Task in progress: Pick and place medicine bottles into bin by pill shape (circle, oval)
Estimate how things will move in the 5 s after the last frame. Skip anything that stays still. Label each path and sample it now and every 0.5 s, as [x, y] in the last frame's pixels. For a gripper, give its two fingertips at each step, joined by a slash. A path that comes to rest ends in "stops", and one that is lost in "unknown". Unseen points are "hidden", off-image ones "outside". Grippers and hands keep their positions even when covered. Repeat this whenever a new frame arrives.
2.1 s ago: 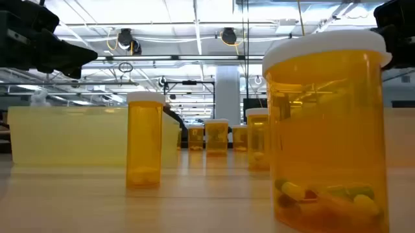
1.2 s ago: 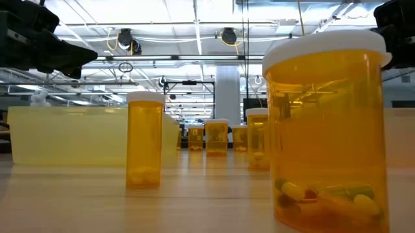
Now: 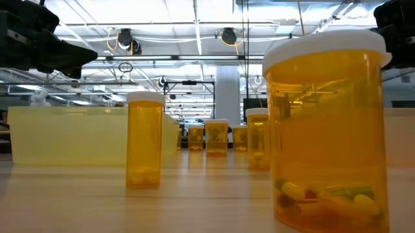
robot's left gripper: [95, 56]/[93, 55] [96, 56]/[93, 55] [96, 56]/[93, 55] [95, 56]/[93, 55] [96, 56]/[93, 55] [96, 56]/[94, 55] [96, 56]/[94, 55] [94, 41]/[92, 39] [97, 2]/outside outside [140, 0]/outside
robot's right gripper: [336, 61]/[336, 61] [336, 61]/[336, 61] [336, 61]/[336, 61] [335, 44]/[335, 44] [327, 3]/[327, 3] outside outside outside outside outside [282, 16]/[282, 16]

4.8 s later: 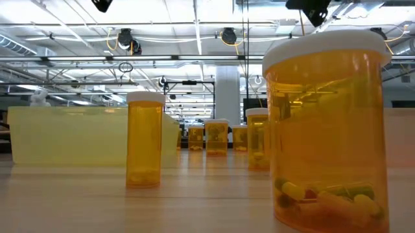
robot's left gripper: outside [152, 17]/[151, 14] [162, 22]/[161, 20] [164, 20]/[163, 17] stops
robot's right gripper: [285, 8]/[285, 8] [281, 9]/[281, 9] outside outside outside outside outside outside outside outside outside

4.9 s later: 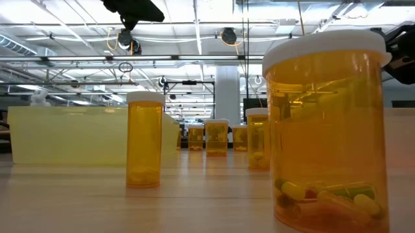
amber pill bottle with white cap: hidden [401, 58] [285, 40] [255, 54] [245, 45] [235, 36] [233, 33] [232, 30] [226, 13] [229, 1] [241, 1]
robot's left gripper: [164, 20]/[164, 18] [164, 19]/[164, 17] [168, 14]/[165, 5] [197, 32]/[195, 16] [214, 44]/[217, 20] [238, 47]/[247, 22] [242, 45]/[249, 28] [241, 39]/[247, 26] [236, 22]/[240, 6] outside outside
robot's right gripper: outside outside/[363, 51] [279, 12]/[271, 38] [251, 35]/[251, 51] [237, 22]/[239, 40] [231, 9]/[233, 29] [231, 10]/[233, 30] [231, 6]/[232, 28] outside/[251, 5] outside/[240, 14] outside/[231, 15]

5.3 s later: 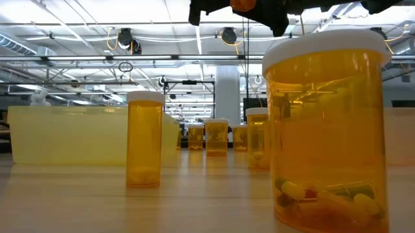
amber pill bottle with white cap: [243, 1] [243, 2] [244, 5] [245, 13] [247, 30] [247, 34] [247, 35] [247, 33] stops
robot's left gripper: outside [251, 0]/outside [243, 11]/outside [209, 24]/outside outside [244, 2]/outside [241, 27]/[245, 5] [242, 26]/[245, 6] [246, 34]/[250, 16] [245, 30]/[248, 18] [245, 28]/[248, 14]
robot's right gripper: outside/[231, 10] outside/[231, 10] [233, 2]/[233, 17] [235, 22]/[235, 35] [239, 45]/[239, 56] [241, 47]/[240, 59] [241, 49]/[240, 59] [240, 46]/[239, 57] [240, 45]/[239, 56] stops

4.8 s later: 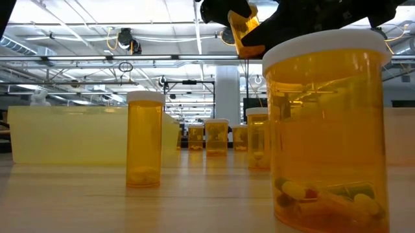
amber pill bottle with white cap: [246, 30] [244, 30] [231, 39] [204, 50] [175, 59] [160, 84] hidden hidden hidden hidden hidden
robot's left gripper: [245, 29]/[248, 15] [245, 28]/[247, 14] [233, 38]/[234, 27] [203, 53]/[203, 48] [174, 51]/[174, 48] [160, 85]/[163, 84] [156, 106]/[161, 107] [156, 121]/[161, 122] [153, 121]/[158, 122] [152, 94]/[157, 90] [155, 78]/[159, 72]
robot's right gripper: [240, 45]/[239, 56] [240, 41]/[238, 54] [263, 42]/[256, 60] [299, 32]/[282, 52] [300, 31]/[282, 50] [295, 28]/[279, 48] [292, 28]/[278, 47] [292, 29]/[278, 47] [292, 29]/[277, 47] [286, 39]/[275, 53] [281, 44]/[273, 59]

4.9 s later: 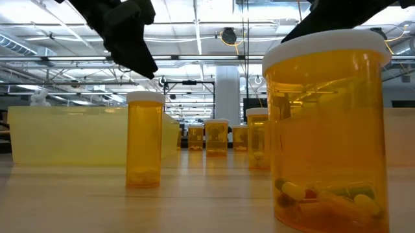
amber pill bottle with white cap: [217, 137] [217, 137] [217, 137] [217, 137] [217, 137] [217, 137] [217, 137] [217, 137] [218, 137] [206, 105] [195, 72]
robot's left gripper: [154, 79]/[157, 73] [171, 55]/[175, 45] [179, 38]/[185, 29] [204, 57]/[205, 51] [212, 93]/[213, 91] [220, 112]/[220, 112] [217, 124]/[219, 126] [218, 127]/[219, 129] [220, 128]/[220, 128] [218, 102]/[218, 100] [198, 66]/[195, 61]
robot's right gripper: [281, 45]/[273, 59] [291, 59]/[280, 70] [291, 53]/[280, 63] [287, 53]/[278, 61] [300, 58]/[291, 67] [301, 52]/[292, 62] stops

